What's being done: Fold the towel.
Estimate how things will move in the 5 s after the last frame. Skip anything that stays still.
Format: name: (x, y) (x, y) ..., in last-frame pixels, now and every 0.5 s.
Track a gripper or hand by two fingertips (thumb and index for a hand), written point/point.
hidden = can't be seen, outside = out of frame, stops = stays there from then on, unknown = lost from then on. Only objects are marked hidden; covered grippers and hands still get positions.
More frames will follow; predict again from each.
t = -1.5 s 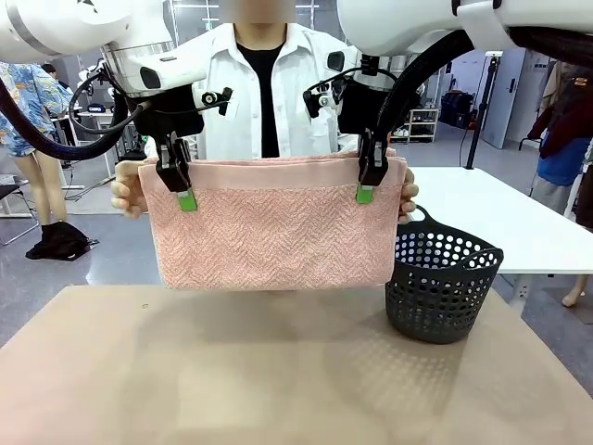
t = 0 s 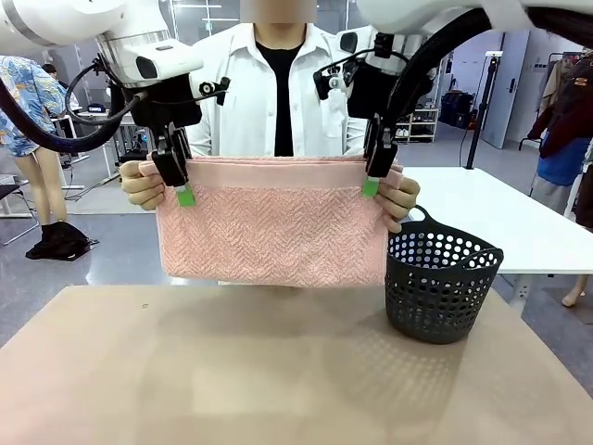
pink towel: (272, 221) (265, 252) (258, 284) (253, 311) (259, 320) (270, 327) (297, 323) (292, 330) (272, 364) stops
hand on the left: (151, 166)/(163, 178) (157, 208)/(156, 221) (163, 251)/(149, 265) (173, 284)/(150, 298) (201, 280)/(181, 292) (244, 279)/(229, 291) (313, 288)/(308, 309) (261, 294)/(239, 319) (249, 319)/(227, 341) (261, 294)/(251, 307) (285, 276)/(285, 285)
hand on the right: (394, 168)/(397, 184) (374, 208)/(382, 225) (353, 249)/(366, 266) (336, 284)/(351, 301) (327, 299)/(341, 311) (322, 309)/(334, 318) (325, 297)/(335, 311) (310, 297)/(330, 314) (312, 321)/(332, 341) (355, 274)/(367, 286) (391, 230)/(406, 233)
robot's left gripper: (187, 205)/(193, 187) (167, 151)/(171, 129) outside outside outside outside stops
robot's right gripper: (368, 183)/(368, 196) (397, 124)/(393, 145) (548, 51)/(533, 71) outside outside stops

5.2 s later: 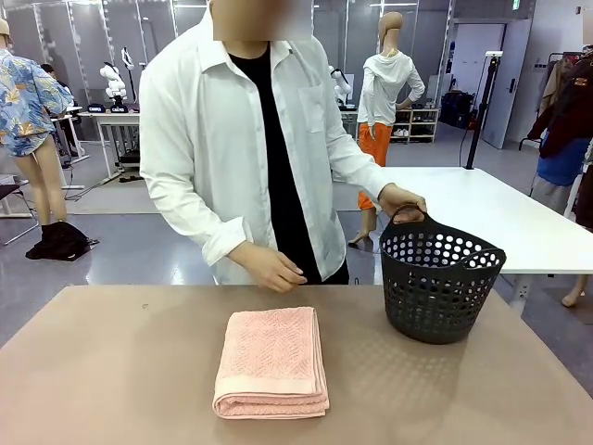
black perforated basket: (439, 280) (414, 237) (427, 209) (449, 183) (455, 178) stops
hand on the left: (302, 273)/(305, 282) (371, 229)/(378, 255) (409, 202)/(411, 223) (440, 179)/(434, 190) (432, 193)/(424, 204) (415, 217)/(405, 230) (398, 241)/(387, 255) (384, 244)/(371, 257) (370, 242)/(356, 253) (359, 240)/(344, 248) (359, 236)/(345, 243)
hand on the right: (400, 214)/(423, 211) (404, 191)/(423, 194) (411, 170)/(426, 173) (418, 150)/(429, 152) outside outside outside outside outside outside outside
robot's left gripper: outside outside outside outside (6, 203)/outside (123, 288)/(87, 295) (172, 298)/(138, 307) (197, 309)/(167, 321) (211, 314)/(182, 328) stops

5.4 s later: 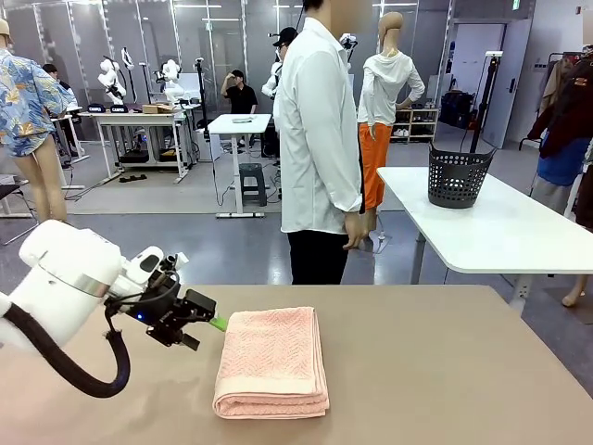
pink towel: (272, 364) (272, 364) (273, 364) (274, 363) (269, 362) (243, 361) (168, 362) (95, 365) (68, 363) stops
robot's left gripper: (226, 329)/(200, 345) (239, 345)/(215, 361) (249, 351)/(237, 362) (252, 352)/(244, 360) (249, 354)/(246, 357) (230, 351)/(227, 353) (150, 349)/(147, 352) (79, 352)/(75, 355) (45, 348)/(41, 350) (51, 338)/(27, 353) (43, 328)/(14, 343)

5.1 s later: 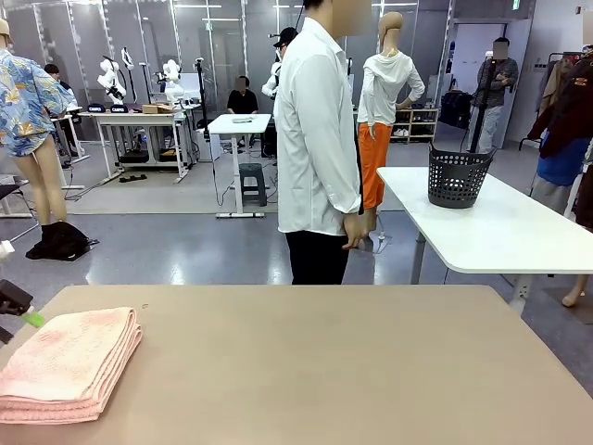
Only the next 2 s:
robot's left gripper: (39, 324)/(8, 338) (30, 308)/outside (35, 310)/outside stops

